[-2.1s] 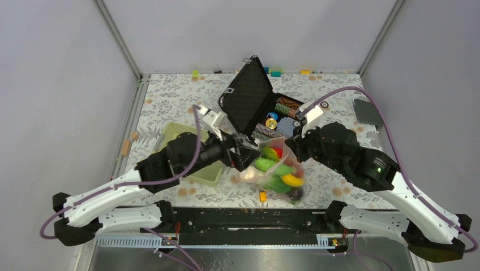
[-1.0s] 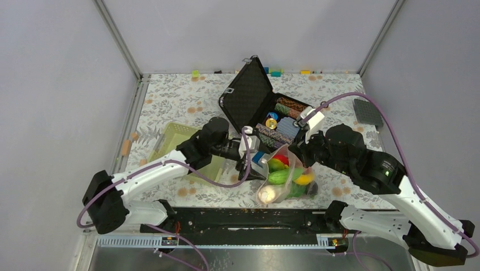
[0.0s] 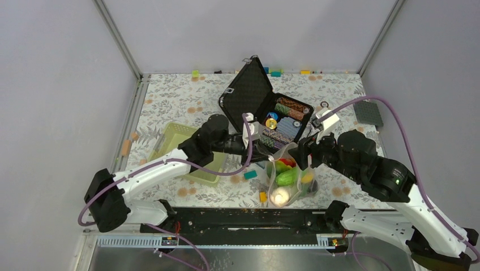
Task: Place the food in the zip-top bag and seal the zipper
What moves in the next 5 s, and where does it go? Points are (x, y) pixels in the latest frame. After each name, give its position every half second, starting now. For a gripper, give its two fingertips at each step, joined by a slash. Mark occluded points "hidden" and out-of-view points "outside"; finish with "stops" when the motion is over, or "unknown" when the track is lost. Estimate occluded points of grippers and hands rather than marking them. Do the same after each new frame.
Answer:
clear zip-top bag of toy food: (289, 176) (284, 170) (281, 161) (281, 158) (281, 156) (282, 157) (284, 159) stops
robot's left gripper: (274, 158)/(274, 158) (273, 149)/(273, 150) (255, 138)/(255, 138) (252, 151)/(252, 151) (262, 148)/(262, 148) (261, 146)/(261, 146) (261, 146)/(261, 146) (262, 146)/(262, 147) (258, 141)/(267, 154) (266, 146)/(269, 157) (269, 151)/(269, 151)
robot's right gripper: (289, 150)/(303, 139) (292, 165)/(308, 155) (318, 156)/(318, 156) (320, 134)/(320, 134) (306, 131)/(321, 125) (284, 147)/(296, 124) (262, 147)/(265, 126) (263, 144)/(263, 135) (263, 143)/(263, 143) (262, 146)/(262, 146) (263, 148)/(262, 140)

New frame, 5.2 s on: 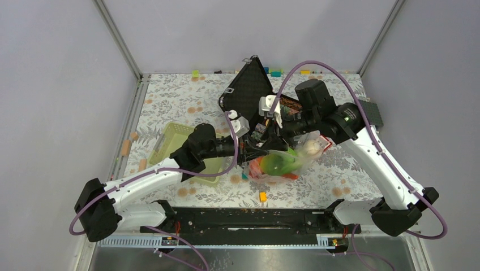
clear zip-top bag of toy food: (285, 160) (284, 161) (282, 161) (275, 161) (266, 161) (265, 159) (269, 158) (272, 159) (273, 163) stops
small teal block: (248, 175) (248, 175) (248, 175) (243, 176) (237, 178) stops
robot's left gripper: (269, 151)/(269, 152) (269, 151)/(269, 153) (270, 152)/(270, 153) (261, 147)/(261, 147) (251, 144)/(252, 144) (240, 137)/(240, 137) (238, 137)/(238, 137) (255, 124)/(263, 152) (281, 141)/(278, 170) (285, 152)/(285, 153) (286, 145)/(286, 145)
robot's right gripper: (261, 148)/(261, 139) (260, 145)/(260, 145) (260, 144)/(260, 144) (261, 143)/(261, 143) (267, 142)/(267, 142) (288, 138)/(288, 138) (297, 140)/(297, 140) (291, 148)/(291, 148) (288, 148)/(288, 148) (288, 150)/(288, 149) (297, 144)/(297, 143)

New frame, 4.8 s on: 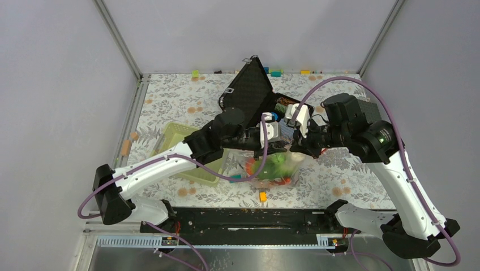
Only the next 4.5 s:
clear zip-top bag of toy food: (274, 165) (274, 162) (273, 162) (271, 164) (269, 166) (270, 160) (302, 112) (324, 112) (339, 124) (348, 129)
robot's left gripper: (286, 148)/(286, 149) (282, 142)/(282, 142) (280, 142)/(280, 142) (279, 147)/(279, 147) (280, 152)/(280, 152) (268, 130)/(273, 160) (219, 122)/(241, 135) (215, 125)/(238, 132) (217, 130)/(239, 136) (216, 131)/(237, 137)
robot's right gripper: (292, 147)/(292, 147) (306, 140)/(306, 140) (307, 139)/(307, 139) (296, 163)/(305, 139) (278, 157)/(284, 137) (282, 146)/(282, 146) (321, 104)/(321, 104) (356, 71)/(356, 71) (364, 118)/(365, 120) (352, 150)/(366, 170)

